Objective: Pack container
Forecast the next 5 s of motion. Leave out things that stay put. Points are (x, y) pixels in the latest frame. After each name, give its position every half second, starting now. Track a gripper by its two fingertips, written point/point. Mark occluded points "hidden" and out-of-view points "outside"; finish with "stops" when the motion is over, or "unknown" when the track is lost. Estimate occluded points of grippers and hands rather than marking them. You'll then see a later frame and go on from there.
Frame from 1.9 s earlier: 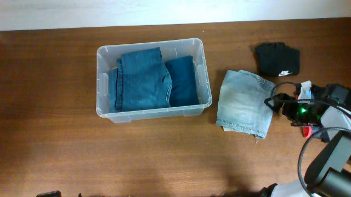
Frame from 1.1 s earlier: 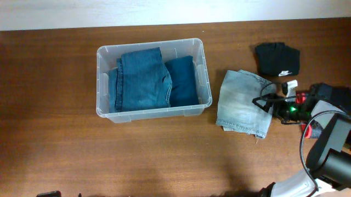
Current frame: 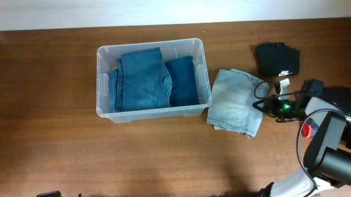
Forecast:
folded light blue jeans: (237, 102) (258, 79) (237, 58) (188, 60) (174, 65) (161, 71) (167, 72) (174, 72) stops
robot's right gripper: (254, 105)/(254, 105) (272, 79)/(272, 79) (253, 44)/(253, 44) (187, 53)/(187, 53) (167, 57)/(167, 57) (170, 63)/(172, 63) (183, 63)/(200, 62) (185, 49)/(204, 48) (194, 68)/(194, 68) (195, 85)/(195, 85) (191, 83)/(191, 83)

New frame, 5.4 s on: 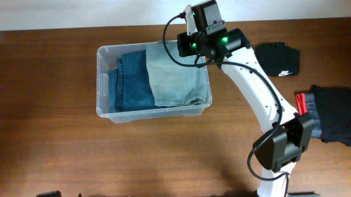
robot's right gripper: (178, 43)/(179, 42) (160, 61)/(161, 60) (164, 65)/(164, 65) (171, 64)/(171, 64) (168, 88)/(168, 88) (162, 77)/(162, 77) (155, 48)/(155, 48) (158, 60)/(158, 60) (156, 52)/(156, 52) (155, 48)/(155, 48) (160, 54)/(160, 54)

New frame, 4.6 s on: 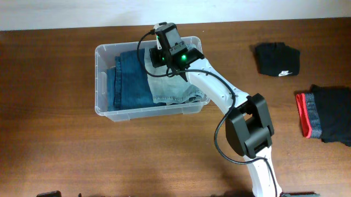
robot's right gripper: (156, 51)/(156, 51) (161, 53)/(161, 53) (169, 54)/(169, 54) (180, 45)/(181, 45) (190, 63)/(190, 63) (193, 83)/(193, 83) (191, 84)/(191, 84) (176, 44)/(177, 44) (187, 56)/(187, 56) (189, 58)/(189, 58) (172, 60)/(172, 60)

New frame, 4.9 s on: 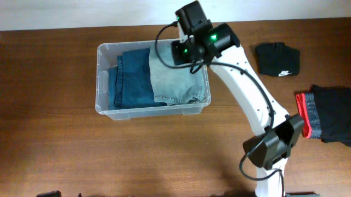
robot's right gripper: (178, 55)/(178, 55) (165, 87)/(165, 87) (162, 84)/(162, 84) (150, 72)/(150, 72) (151, 79)/(151, 79) (155, 63)/(157, 63) (219, 35)/(250, 35) (312, 50)/(336, 71) outside outside outside

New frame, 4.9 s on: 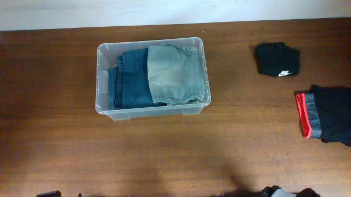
robot's right gripper: outside outside (291, 46)/(341, 30) (283, 42)/(329, 28) (306, 39)/outside (337, 56)/outside (340, 83)/outside (350, 107)/outside (348, 115)/(348, 138) (341, 121)/(340, 144) (339, 122)/(338, 144)

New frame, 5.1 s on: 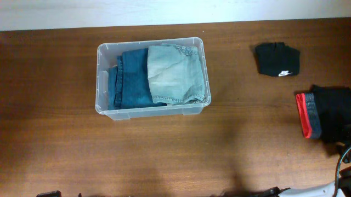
black shorts with red waistband: (326, 114) (326, 114) (325, 113) (322, 106) (322, 105) (314, 99) (306, 93) (298, 56) (230, 53) (147, 61) (122, 61)
robot's right gripper: (339, 121)/(338, 144) (341, 116)/(339, 137) (339, 112)/(337, 131) (331, 105)/(335, 124) (332, 114)/(335, 122) (333, 120)/(334, 120) (318, 99)/(318, 99) (315, 45)/(315, 45) (221, 28)/(221, 28) (135, 53)/(135, 53) (119, 54)/(119, 54)

